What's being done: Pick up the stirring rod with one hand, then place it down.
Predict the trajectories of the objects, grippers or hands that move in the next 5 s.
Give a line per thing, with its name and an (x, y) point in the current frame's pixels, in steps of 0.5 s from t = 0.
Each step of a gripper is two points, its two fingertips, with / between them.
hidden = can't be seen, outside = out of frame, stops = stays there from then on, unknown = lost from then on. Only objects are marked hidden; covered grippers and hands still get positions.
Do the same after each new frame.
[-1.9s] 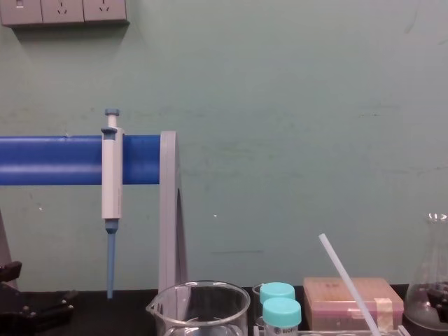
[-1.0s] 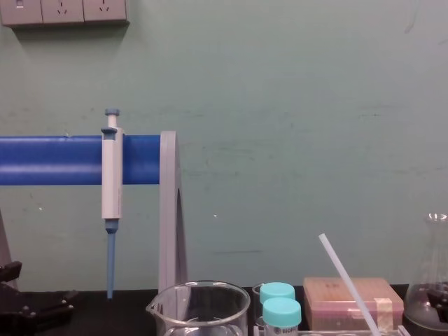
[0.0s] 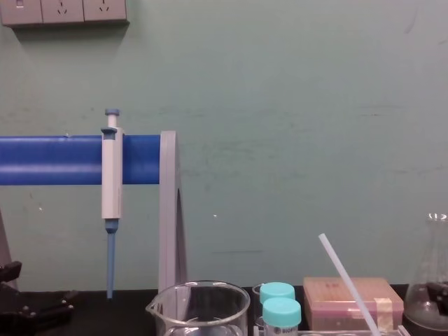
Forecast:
white translucent stirring rod: (371, 325) (371, 325) (371, 325) (371, 325) (371, 325) (371, 325) (371, 325) (374, 316) (374, 288) (391, 233) (408, 177)
right black gripper: (440, 306)/(429, 292) (402, 282)/(421, 267) (363, 280)/(397, 260) (332, 300)/(364, 278) (327, 299)/(356, 277) (334, 293)/(352, 280) (343, 288)/(349, 283) (346, 278)/(353, 274) (358, 246)/(365, 242) (378, 189)/(386, 186) (399, 132)/(407, 131)

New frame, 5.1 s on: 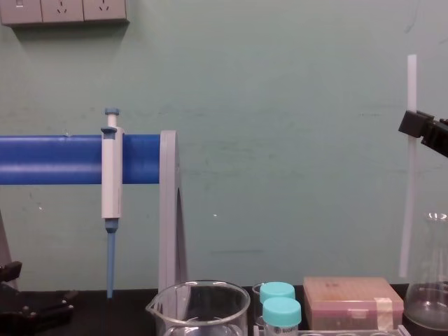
white translucent stirring rod: (412, 166) (411, 171) (411, 174) (412, 177) (412, 179) (412, 181) (410, 184) (409, 187) (414, 228) (412, 224) (407, 247)
right black gripper: (403, 121)/(411, 120) (402, 126)/(410, 124) (402, 129)/(410, 127) (402, 132)/(410, 130) (403, 134)/(411, 132) (402, 136)/(410, 134) (400, 139)/(408, 136) (398, 142)/(407, 139) (403, 184)/(411, 181) (405, 180)/(413, 177) (399, 205)/(407, 202)

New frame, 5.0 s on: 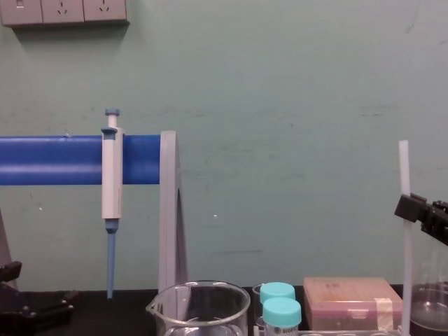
white translucent stirring rod: (407, 247) (398, 262) (392, 297) (393, 311) (396, 318) (380, 324) (368, 326) stops
right black gripper: (399, 205)/(407, 202) (389, 220)/(397, 217) (381, 254)/(388, 250) (379, 269)/(387, 265) (378, 277)/(385, 272) (371, 282)/(384, 272) (365, 284)/(388, 266) (396, 268)/(413, 251) (436, 284)/(427, 271) (436, 309)/(427, 298) (436, 307)/(428, 296)

